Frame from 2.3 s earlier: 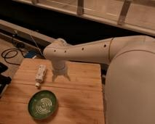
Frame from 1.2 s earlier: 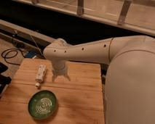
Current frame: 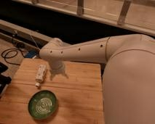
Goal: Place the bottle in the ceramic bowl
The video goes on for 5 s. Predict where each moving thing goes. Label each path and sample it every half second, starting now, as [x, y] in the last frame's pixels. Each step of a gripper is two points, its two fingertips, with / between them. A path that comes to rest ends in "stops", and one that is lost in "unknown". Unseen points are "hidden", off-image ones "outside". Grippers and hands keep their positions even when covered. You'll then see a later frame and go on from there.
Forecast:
robot's right gripper: [53, 81]/[68, 78] [39, 75]/[54, 71] [33, 68]/[48, 66] [30, 68]/[43, 67] [29, 69]/[42, 68] [28, 69]/[41, 67] [32, 66]/[46, 63] [32, 66]/[45, 63] [32, 70]/[45, 67] [35, 71]/[48, 69] [35, 73]/[48, 71]

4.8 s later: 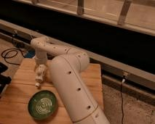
white plastic bottle: [40, 75] [40, 75] [40, 75] [41, 74] [41, 72] [40, 69] [40, 65] [44, 72] [47, 76] [48, 84] [47, 98]
robot's right gripper: [35, 72]/[48, 71] [34, 74]/[47, 72] [35, 76]/[47, 74] [41, 76]/[44, 75] [41, 74]/[42, 74] [39, 68]/[40, 68] [39, 65]/[40, 65] [45, 73]/[46, 73] [46, 76]/[47, 75] [46, 80]/[47, 80] [46, 100]/[47, 99]

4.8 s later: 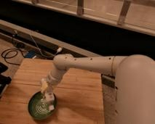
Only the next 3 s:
white plastic bottle: [48, 94] [46, 106] [45, 101] [43, 96] stops
robot's right gripper: [46, 92]/[47, 92] [44, 104]/[45, 104] [41, 96]/[42, 95] [41, 95]/[42, 94] [41, 95]/[42, 94] [40, 95]/[43, 94] [35, 96]/[47, 93]

